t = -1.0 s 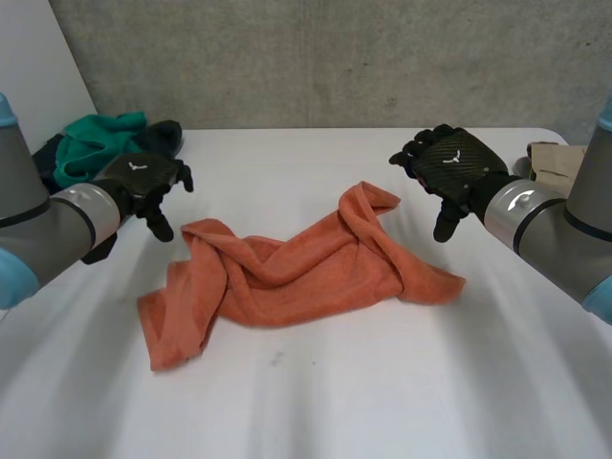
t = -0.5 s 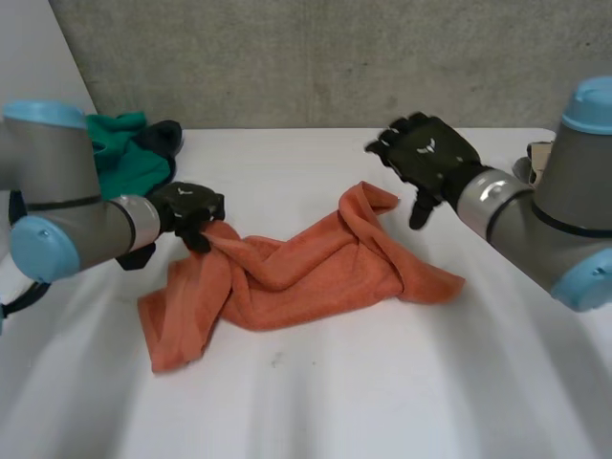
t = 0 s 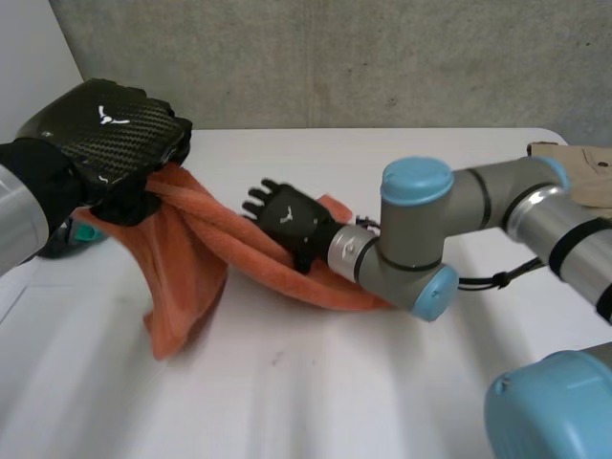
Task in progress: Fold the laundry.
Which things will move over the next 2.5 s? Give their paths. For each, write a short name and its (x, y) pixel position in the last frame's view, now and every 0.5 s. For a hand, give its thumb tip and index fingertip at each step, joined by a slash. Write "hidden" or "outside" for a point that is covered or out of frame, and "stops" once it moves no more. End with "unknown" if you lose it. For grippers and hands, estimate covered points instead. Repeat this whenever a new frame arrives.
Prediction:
orange towel: (231, 254) (234, 81) (286, 184) (309, 227) stops
left robot hand: (155, 203)/(179, 163) (84, 42)/(92, 11) (150, 196)/(169, 156) (174, 260)/(196, 219) (165, 275)/(186, 234) (153, 289)/(169, 249)
right robot hand: (302, 271)/(243, 217) outside (433, 251)/(397, 205) (439, 234)/(405, 185) (434, 223)/(411, 186) (433, 225)/(417, 197)

